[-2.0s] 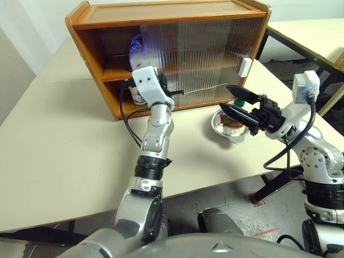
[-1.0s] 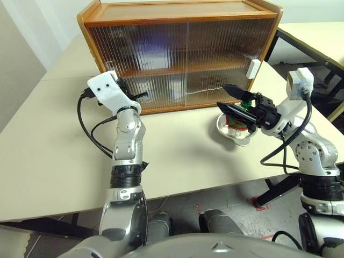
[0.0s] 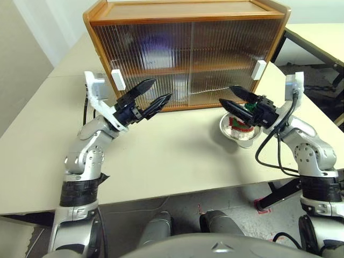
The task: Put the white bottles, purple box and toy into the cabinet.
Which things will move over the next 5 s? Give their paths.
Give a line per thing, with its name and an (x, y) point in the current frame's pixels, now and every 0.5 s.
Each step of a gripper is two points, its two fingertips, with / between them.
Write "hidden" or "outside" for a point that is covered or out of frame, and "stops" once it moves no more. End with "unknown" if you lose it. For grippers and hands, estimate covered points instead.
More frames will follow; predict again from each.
cracked ribbed glass sliding door: (230, 62) (228, 62) (228, 62) (227, 62) (225, 61) (201, 62) (180, 63) (160, 64) (155, 64) stops
left gripper: (156, 79)/(173, 94) (150, 88)/(162, 103) (149, 88)/(161, 104) (148, 87)/(161, 103) (148, 85)/(161, 102) (149, 86)/(163, 102) (149, 86)/(163, 102) (148, 87)/(163, 103) (148, 87)/(163, 103) (153, 86)/(167, 102) (155, 85)/(168, 102)
right gripper: (219, 99)/(229, 86) (249, 84)/(257, 81) (262, 79)/(265, 78) (262, 75)/(264, 73) (259, 71)/(261, 69) (237, 70)/(239, 67) (217, 73)/(219, 70) (199, 76)/(201, 72) (198, 75)/(200, 71) (219, 74)/(227, 70) (236, 90)/(248, 85)

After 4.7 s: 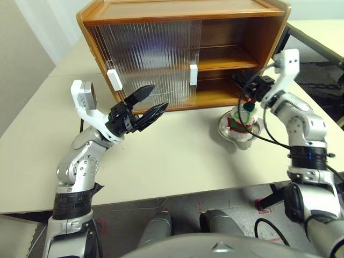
cracked ribbed glass sliding door: (156, 64) (156, 64) (156, 64) (157, 64) (159, 64) (159, 64) (159, 64) (160, 64) (161, 64) stops
white plush toy in green sweater: (242, 122) (242, 122) (242, 122) (242, 121) (242, 119) (242, 98) (244, 63) (237, 50) (229, 42) stops
left gripper: (156, 85)/(169, 102) (154, 85)/(167, 102) (153, 86)/(166, 103) (151, 87)/(165, 104) (150, 88)/(164, 105) (152, 86)/(166, 104) (152, 86)/(166, 104) (149, 88)/(164, 105) (146, 89)/(162, 106) (144, 90)/(160, 108) (146, 89)/(162, 106)
right gripper: (231, 75)/(242, 70) (239, 101)/(251, 95) (248, 127)/(261, 120) (244, 123)/(254, 117) (242, 119)/(249, 115) (244, 98)/(249, 94) (245, 63)/(250, 60) (238, 50)/(243, 48) (231, 42)/(236, 40) (227, 45)/(235, 39) (228, 30)/(245, 33)

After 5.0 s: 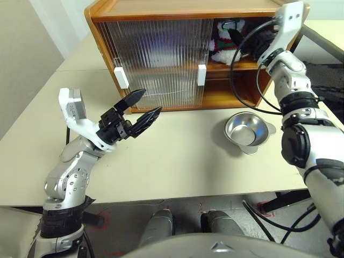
steel bowl with handles: (246, 131) (245, 130) (245, 130) (246, 131) (247, 132) (248, 133) (248, 133) (246, 130) (248, 109) (232, 96) (228, 91)
right gripper: (228, 30)/(245, 33) (250, 67)/(259, 67) (264, 102)/(269, 99) (265, 133)/(266, 125) (263, 158)/(262, 146) (248, 155)/(249, 142) (247, 156)/(247, 145) (247, 148)/(246, 146) (246, 126)/(246, 124) (228, 111)/(228, 108) (222, 103)/(222, 100)

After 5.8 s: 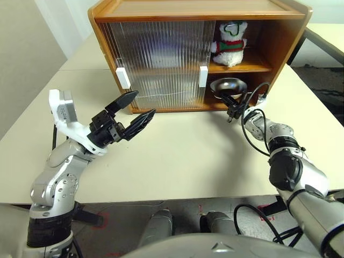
cracked ribbed glass sliding door: (167, 64) (169, 64) (169, 64) (163, 64) (163, 64) (163, 64) (175, 64) (204, 64) (228, 63) (234, 63) (233, 64)
white plush toy in green sweater: (231, 42) (233, 43) (233, 43) (227, 42) (226, 42) (226, 42) (226, 42) (226, 42) (224, 42) (221, 42) (219, 42)
steel bowl with handles: (229, 88) (231, 88) (231, 88) (226, 88) (225, 88) (225, 88) (225, 88) (225, 88) (223, 87) (220, 87) (218, 87)
left gripper: (139, 91)/(156, 109) (136, 90)/(154, 109) (139, 90)/(156, 109) (145, 89)/(161, 107) (145, 90)/(161, 108) (144, 91)/(160, 108) (144, 91)/(160, 108) (146, 90)/(162, 108) stops
right gripper: (220, 97)/(220, 94) (222, 99)/(223, 91) (226, 104)/(229, 93) (225, 112)/(225, 103) (208, 97)/(215, 91) (191, 83)/(206, 80) (199, 75)/(215, 73) (227, 74)/(239, 71) (247, 72)/(258, 70) (250, 72)/(263, 69) (239, 86)/(260, 82)

